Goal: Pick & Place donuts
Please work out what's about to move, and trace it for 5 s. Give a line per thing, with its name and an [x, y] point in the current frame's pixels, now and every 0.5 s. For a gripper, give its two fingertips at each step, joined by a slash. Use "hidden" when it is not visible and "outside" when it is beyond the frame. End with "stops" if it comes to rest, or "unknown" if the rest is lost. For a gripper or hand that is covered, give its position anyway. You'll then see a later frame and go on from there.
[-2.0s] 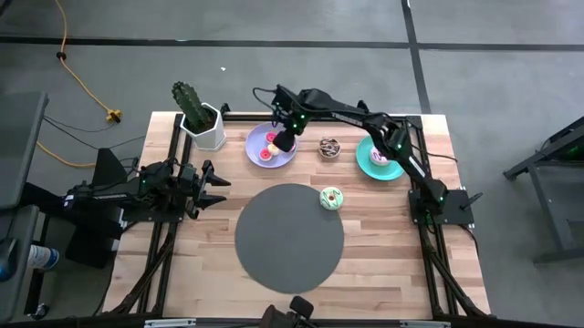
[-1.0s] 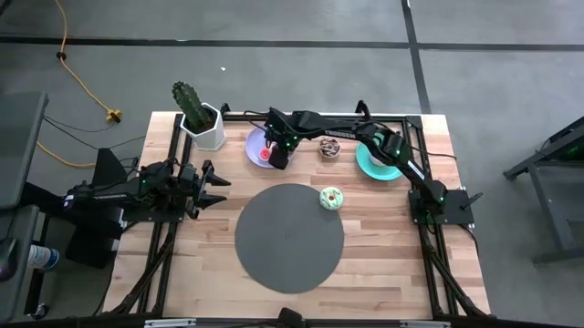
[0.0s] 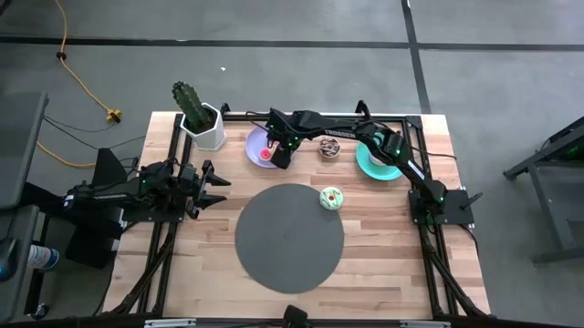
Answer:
robot's right gripper: [278, 155]/[283, 146] [277, 155]/[284, 144] [277, 148]/[284, 135] [284, 140]/[292, 126] [307, 140]/[316, 127] [317, 138]/[328, 125] [324, 126]/[338, 115] [341, 130]/[355, 120] [376, 173]/[392, 169] [351, 195]/[363, 196] [345, 194]/[355, 194]

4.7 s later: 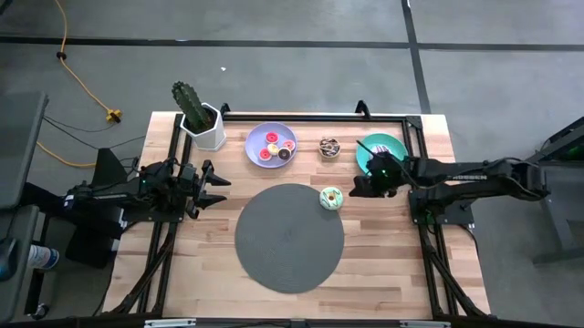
robot's right gripper: [348, 195]/[359, 196] [342, 196]/[352, 196] [335, 197]/[345, 196] [333, 198]/[343, 197] [329, 200]/[339, 198] [332, 198]/[343, 198] [332, 198]/[342, 197] [333, 198]/[341, 197] [332, 197]/[338, 196] stops

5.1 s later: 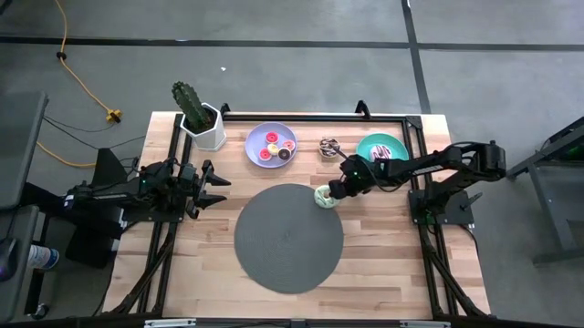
green frosted donut: [327, 196] [326, 185] [339, 164] [364, 155] [375, 149] [374, 149] [369, 154] stops
robot's right gripper: [328, 195]/[332, 195] [327, 185]/[331, 185] [343, 164]/[347, 165] [368, 156]/[374, 158] [378, 146]/[385, 148] [376, 152]/[382, 153] [371, 154]/[378, 154] [369, 153]/[381, 152] [368, 117]/[380, 115] [340, 128]/[349, 124] [329, 149]/[332, 137]

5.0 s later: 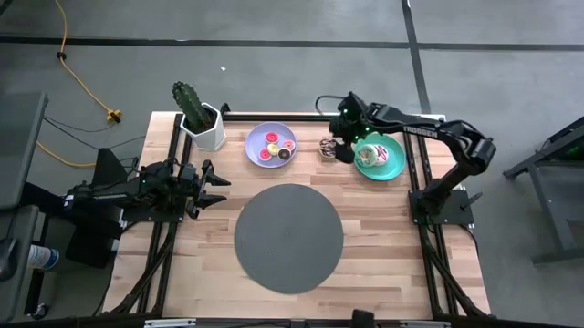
robot's right gripper: [329, 149]/[332, 137] [331, 157]/[333, 144] [333, 159]/[334, 146] [329, 160]/[330, 146] [325, 156]/[327, 143] [324, 161]/[327, 148] [324, 164]/[327, 152] stops

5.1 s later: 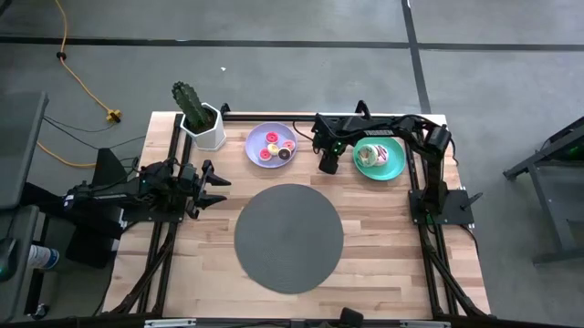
robot's right gripper: [326, 160]/[328, 154] [330, 155]/[332, 149] [348, 151]/[353, 146] [374, 142]/[380, 138] [384, 152]/[390, 149] [382, 165]/[387, 162] [382, 165]/[388, 162] [379, 166]/[389, 161] [377, 167]/[389, 162] [377, 162]/[390, 154] [373, 144]/[385, 135]

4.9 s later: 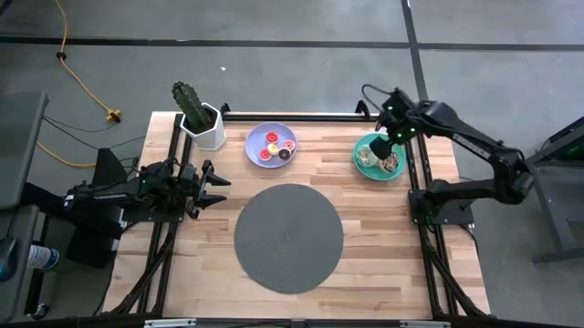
robot's right gripper: [374, 148]/[387, 138] [391, 134]/[398, 126] [414, 135]/[414, 135] [396, 138]/[396, 138] [396, 144]/[396, 144] [391, 164]/[391, 164] [378, 181]/[378, 181] [369, 185]/[369, 185] [373, 180]/[373, 180] [370, 184]/[370, 184] [366, 184]/[366, 184]

